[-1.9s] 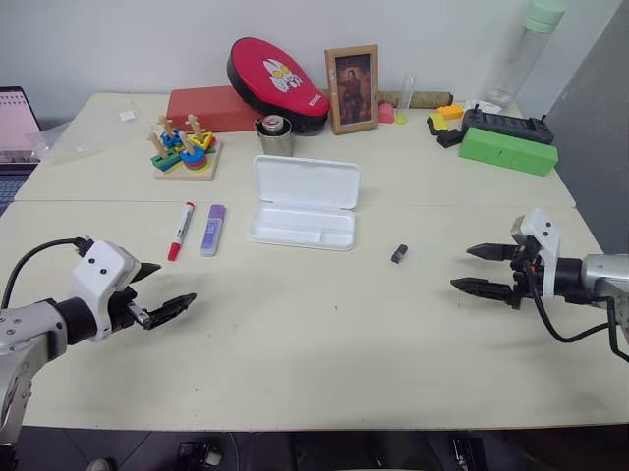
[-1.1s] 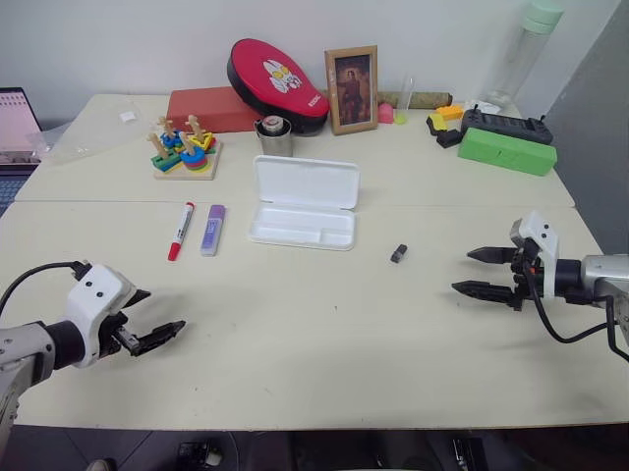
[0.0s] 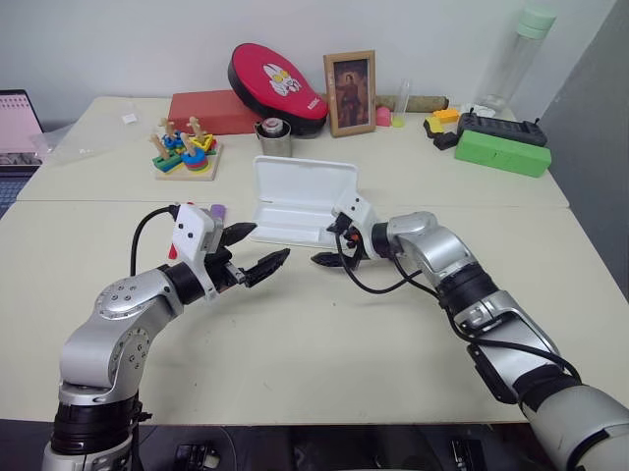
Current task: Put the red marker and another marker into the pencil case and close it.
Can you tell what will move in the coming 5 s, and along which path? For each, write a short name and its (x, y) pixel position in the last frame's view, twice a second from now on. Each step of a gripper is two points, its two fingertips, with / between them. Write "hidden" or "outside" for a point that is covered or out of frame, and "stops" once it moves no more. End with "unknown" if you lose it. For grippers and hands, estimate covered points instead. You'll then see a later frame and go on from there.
white plastic pencil case: (305, 203) (302, 219) (299, 236) (292, 262) stops
red and white marker: (181, 231) (181, 231) (181, 231) (181, 231) (181, 231) (181, 230) (183, 229) (184, 227) (204, 234) (256, 254) (292, 275)
left gripper: (258, 225)/(290, 250) (247, 230)/(281, 254) (237, 236)/(272, 259) (231, 239)/(266, 261) (194, 236)/(233, 250) (134, 239)/(177, 240) (152, 239)/(180, 241) (170, 240)/(184, 242) (194, 245)/(201, 247) (238, 255)/(242, 263) (275, 266)/(275, 281)
right gripper: (325, 229)/(311, 258) (325, 251)/(314, 272) (324, 273)/(318, 286) (319, 300)/(316, 309) (320, 264)/(316, 293) (327, 174)/(312, 217) (328, 163)/(311, 207) (329, 152)/(309, 196) (339, 154)/(320, 199) (364, 168)/(347, 215) (385, 181)/(370, 231)

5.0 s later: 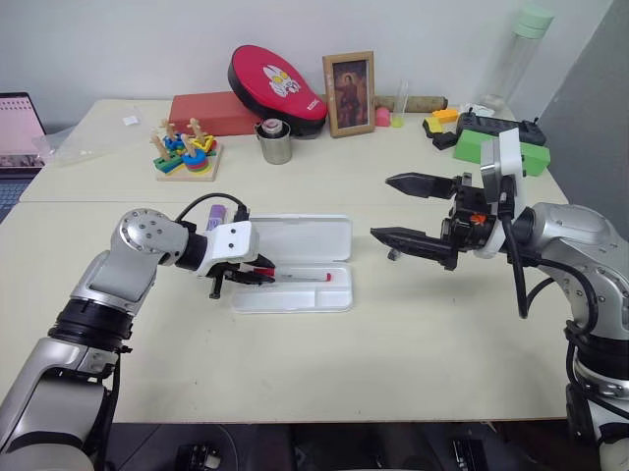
flat purple marker: (213, 230) (213, 230) (213, 230) (213, 228) (211, 219) (209, 211) (296, 199) (274, 274) (276, 294) stops
left gripper: (275, 266)/(275, 281) (243, 252)/(258, 261) (211, 237)/(241, 242) (194, 228)/(231, 231) (198, 222)/(224, 225) (202, 216)/(218, 218) (293, 194)/(300, 213) (269, 264)/(270, 285) (271, 283)/(271, 304) (276, 282)/(275, 308) (305, 257)/(311, 296)
right gripper: (385, 181)/(370, 231) (368, 169)/(352, 217) (351, 157)/(334, 204) (337, 150)/(319, 197) (339, 141)/(319, 189) (340, 132)/(319, 181) (394, 141)/(379, 192) (390, 185)/(374, 234) (386, 196)/(371, 244) (384, 197)/(370, 244) (390, 213)/(370, 250)

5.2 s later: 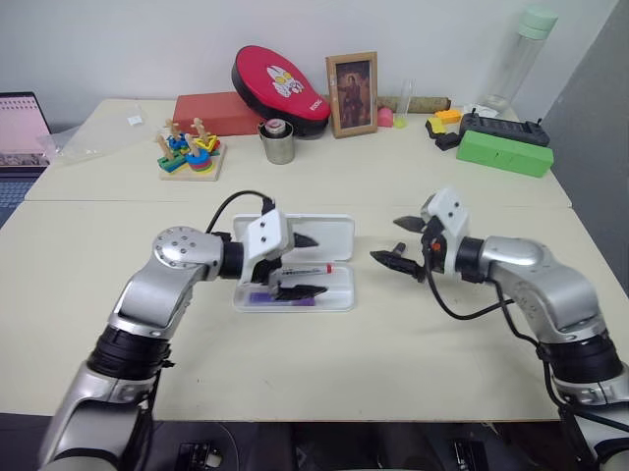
small black and grey item: (397, 252) (397, 252) (396, 252) (391, 249) (380, 242) (379, 242) (378, 242) (378, 242) (377, 241) (377, 239) (358, 247)
left gripper: (318, 244)/(328, 289) (332, 200)/(356, 239) (330, 197)/(355, 235) (331, 197)/(356, 236) (332, 197)/(358, 236) (286, 190)/(313, 225) (299, 200)/(323, 236) (302, 202)/(326, 238) (303, 202)/(327, 239) (304, 199)/(328, 237) (289, 249)/(300, 296)
right gripper: (393, 221)/(370, 253) (415, 231)/(383, 248) (414, 242)/(389, 251) (405, 244)/(391, 248) (399, 242)/(392, 246) (396, 215)/(374, 235) (385, 232)/(370, 243) (384, 232)/(370, 242) (382, 234)/(371, 241) (379, 235)/(372, 239) (359, 243)/(356, 251)

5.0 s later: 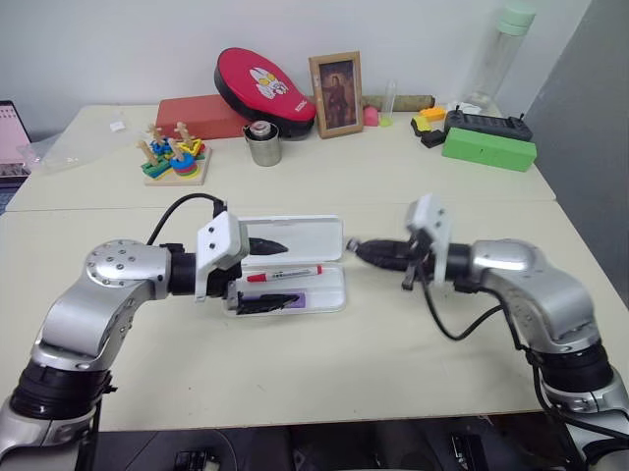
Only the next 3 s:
white plastic pencil case: (292, 263) (292, 263) (292, 263) (292, 265) (290, 275) (288, 285) (287, 289)
small black and grey item: (358, 247) (329, 292) (329, 296) (326, 300) (328, 300) (329, 299) hidden
left gripper: (289, 249)/(300, 296) (279, 258)/(288, 307) (279, 253)/(291, 301) (266, 237)/(288, 280) (232, 222)/(263, 259) (210, 215)/(246, 248) (227, 235)/(258, 268)
right gripper: (359, 243)/(356, 251) (328, 286)/(326, 296) (331, 271)/(325, 296) (320, 242)/(313, 279) (311, 242)/(307, 261) (306, 250)/(304, 255) (313, 283)/(312, 287)

